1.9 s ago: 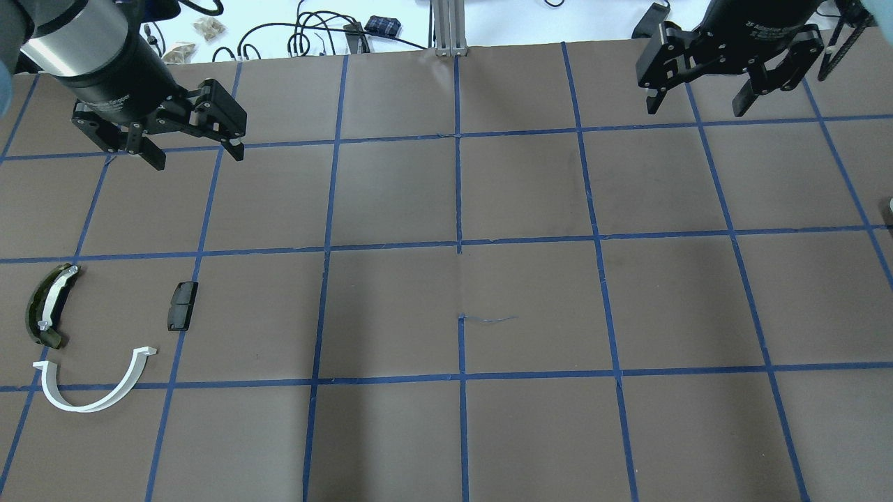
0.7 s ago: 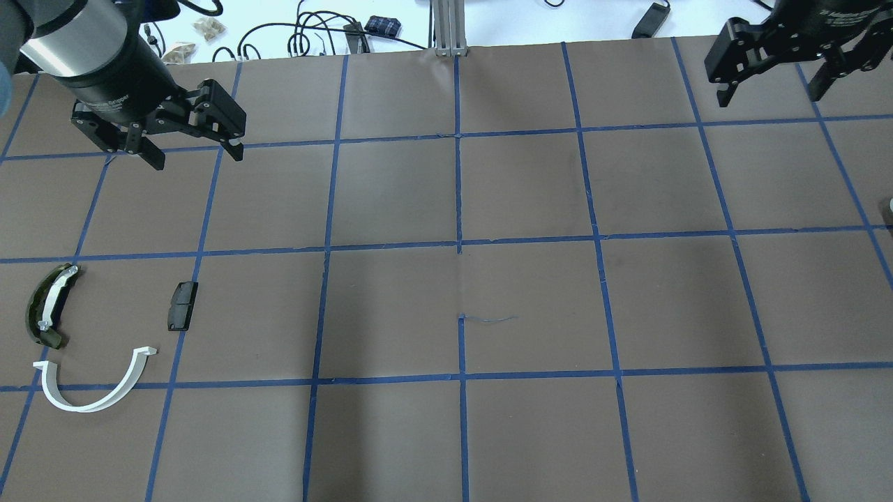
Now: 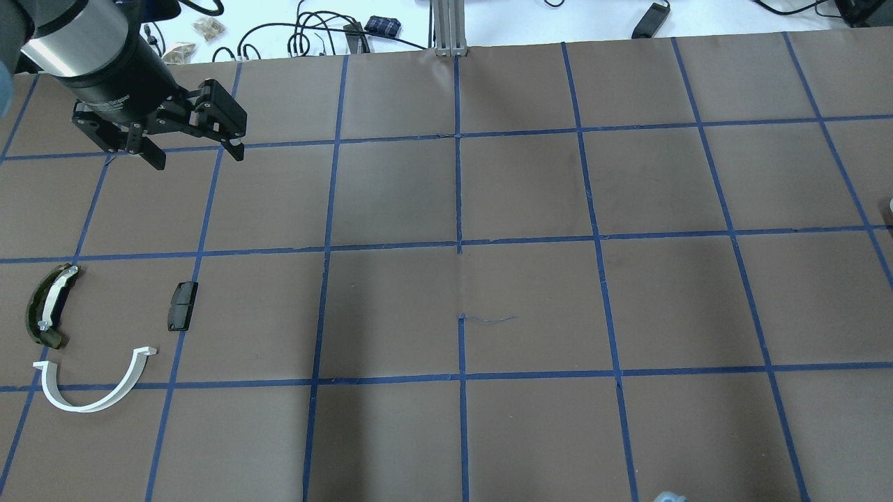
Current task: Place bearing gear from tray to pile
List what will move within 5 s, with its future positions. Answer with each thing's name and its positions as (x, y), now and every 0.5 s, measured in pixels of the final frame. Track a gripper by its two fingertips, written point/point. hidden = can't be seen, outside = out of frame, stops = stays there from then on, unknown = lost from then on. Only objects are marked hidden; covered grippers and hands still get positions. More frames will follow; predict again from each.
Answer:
small black bearing gear: hidden hidden hidden hidden hidden hidden hidden hidden (699, 139) (549, 177) (502, 201)
robot's right gripper: outside outside outside outside outside outside outside outside (684, 135)/(698, 135) (524, 182)/(538, 183) (459, 225)/(472, 227)

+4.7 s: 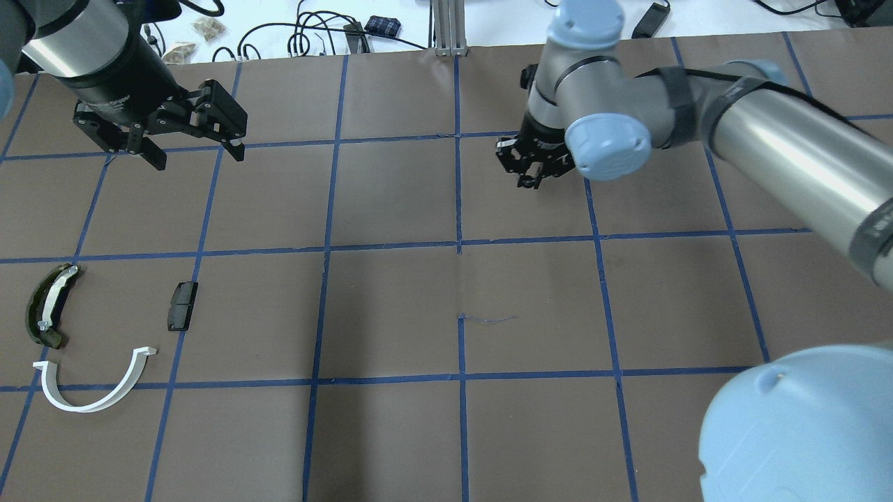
small black bearing gear: (527, 183) (484, 215) (455, 236) (455, 236) (455, 236) (455, 236) (455, 236) (455, 236) (455, 236) (455, 236) (425, 225)
robot's left gripper: (173, 164)/(243, 155) (172, 164)/(243, 155) (185, 164)/(254, 154) (310, 168)/(367, 155) (398, 194)/(449, 187) (434, 213)/(481, 207) (437, 226)/(484, 224) (433, 240)/(478, 238) (441, 234)/(475, 233) (447, 233)/(469, 232) (446, 227)/(458, 226)
robot's right gripper: (486, 203)/(499, 205) (456, 230)/(469, 231) (507, 175)/(556, 178) (683, 129)/(742, 130) (860, 159)/outside outside outside outside outside outside outside

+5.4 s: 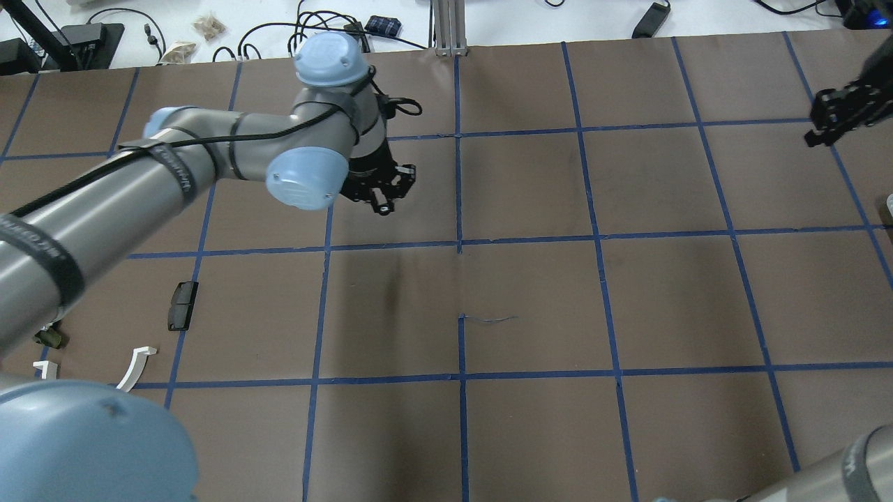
small black bearing gear: (384, 209) (224, 224) (106, 274) (110, 293) (113, 304) (113, 304) (113, 304) hidden hidden hidden hidden
small black bearing gear: (816, 141) (630, 186) (483, 233) (467, 242) (458, 247) stops
robot's left gripper: (383, 208)/(395, 207) (217, 220)/(230, 221) (107, 273)/(119, 274) (109, 294)/(120, 295) (98, 272)/(134, 274) (189, 229)/(231, 228) (319, 215)/(363, 209) (407, 231)/(447, 221) (434, 242)/(472, 234) (441, 250)/(473, 243) (444, 252)/(472, 247)
robot's right gripper: (818, 142)/(832, 141) (620, 185)/(634, 186) (478, 234)/(491, 237) (453, 235)/(479, 240) (491, 164)/(547, 170) (572, 118)/(645, 121) (610, 133)/(688, 131) (611, 143)/(688, 141) (612, 143)/(689, 141) (612, 144)/(689, 142) (612, 136)/(688, 133)

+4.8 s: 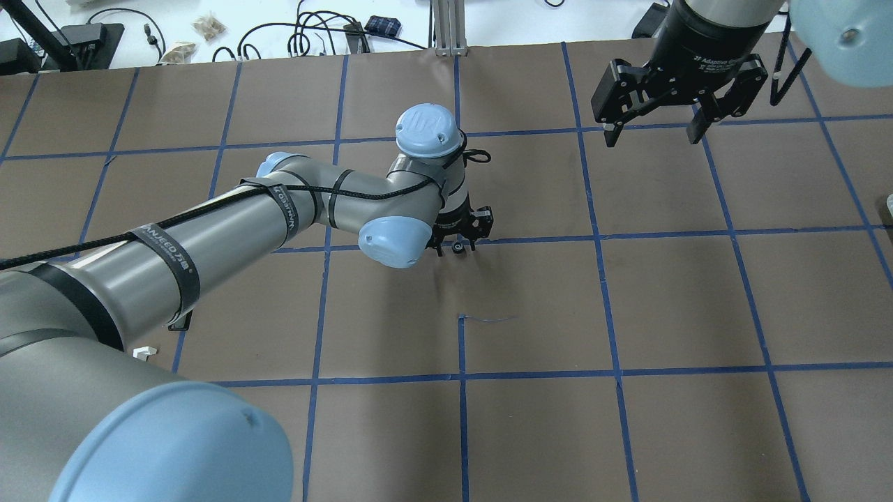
small black bearing gear: (458, 247) (458, 247) (420, 237) (324, 234) (245, 239) (181, 272) (133, 303) (123, 315) (132, 311) stops
robot's left gripper: (442, 251)/(473, 245) (451, 252)/(465, 250) (436, 231)/(449, 229) (333, 213)/(346, 212) (231, 247)/(244, 247) (164, 283)/(177, 283) (132, 311)/(145, 312) (124, 316)/(137, 316) (120, 291)/(147, 291) (137, 221)/(185, 228) (193, 159)/(257, 156)

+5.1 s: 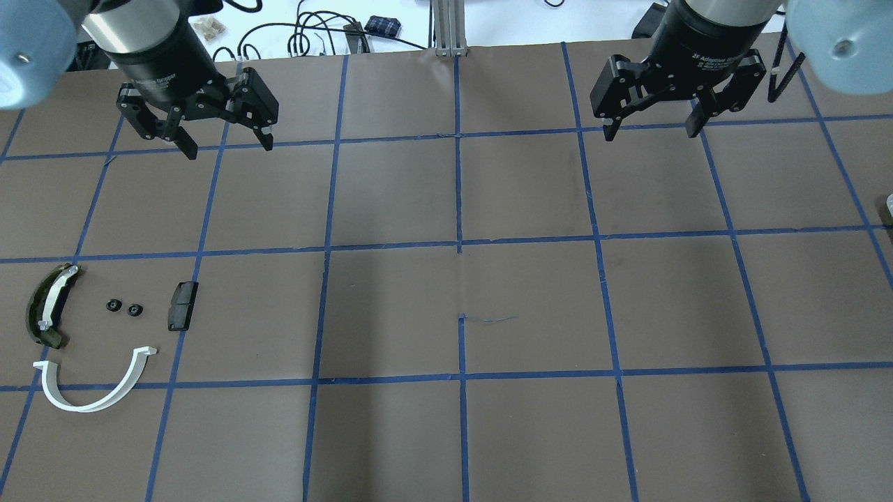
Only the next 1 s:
robot's left gripper: (201, 155)/(270, 147) (191, 169)/(265, 160) (173, 142)/(247, 135)

